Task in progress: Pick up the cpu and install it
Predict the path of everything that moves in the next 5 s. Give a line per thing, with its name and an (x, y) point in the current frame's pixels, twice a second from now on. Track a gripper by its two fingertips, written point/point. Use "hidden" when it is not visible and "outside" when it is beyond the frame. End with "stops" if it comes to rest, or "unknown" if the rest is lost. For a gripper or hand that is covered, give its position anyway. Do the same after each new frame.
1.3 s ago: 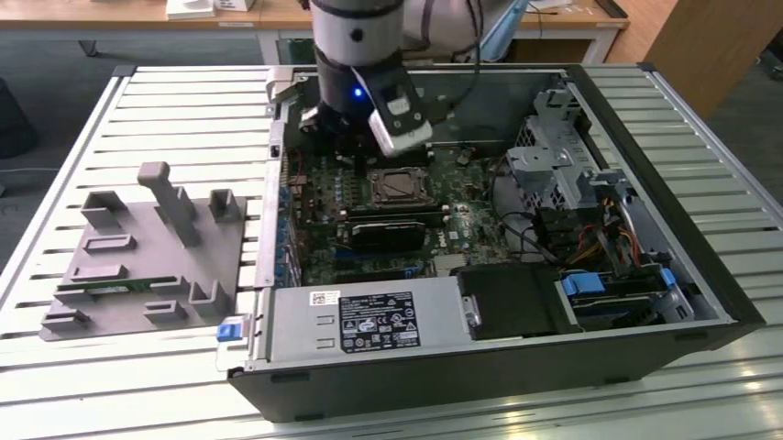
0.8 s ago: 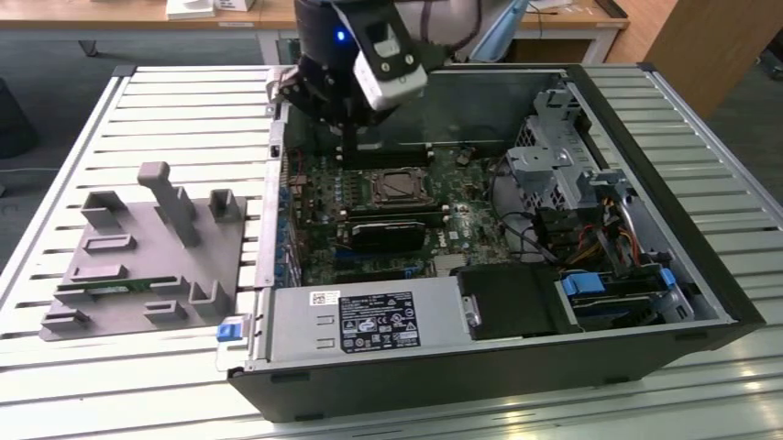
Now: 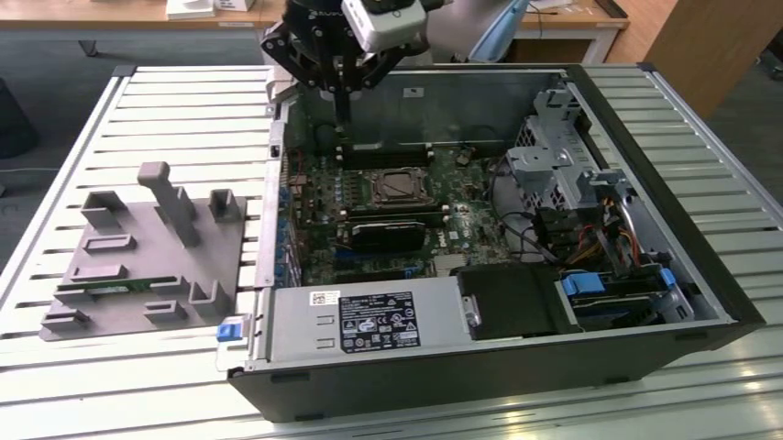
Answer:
gripper: (345, 128)/(344, 128) (345, 127)/(344, 127) (345, 127)/(344, 127) (345, 127)/(345, 127) (351, 125)/(351, 125) (358, 130)/(358, 130) (366, 135)/(365, 135) (379, 138)/(378, 138) (386, 143)/(385, 143) stops

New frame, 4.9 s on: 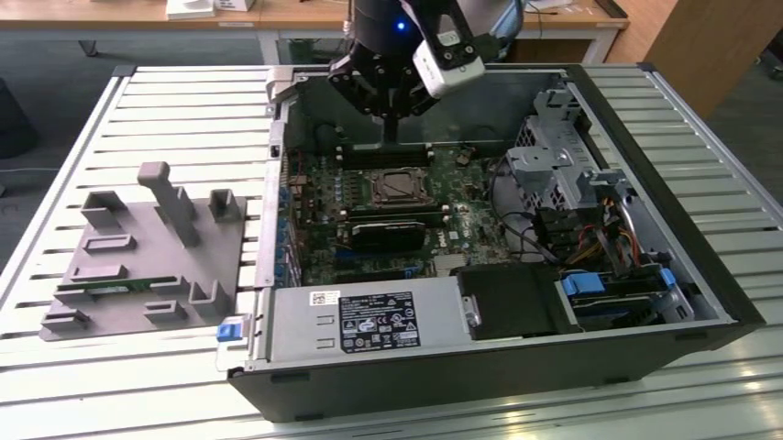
gripper: (389, 147)/(389, 147) (392, 148)/(391, 148) (395, 154)/(395, 154) (397, 158)/(397, 158) (397, 159)/(396, 159) (398, 162)/(397, 162) (398, 167)/(398, 167) (399, 171)/(398, 171) (399, 176)/(398, 176) (399, 180)/(399, 180) (399, 185)/(398, 185)

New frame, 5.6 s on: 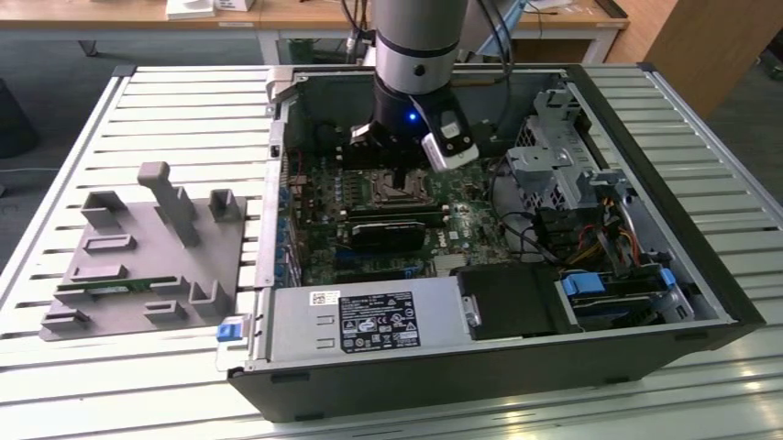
gripper: (398, 190)/(398, 190) (398, 194)/(397, 194) (397, 193)/(396, 193) (396, 195)/(396, 195) (391, 196)/(390, 196) (389, 199)/(389, 199) (389, 201)/(388, 201) (386, 203)/(385, 203) stops

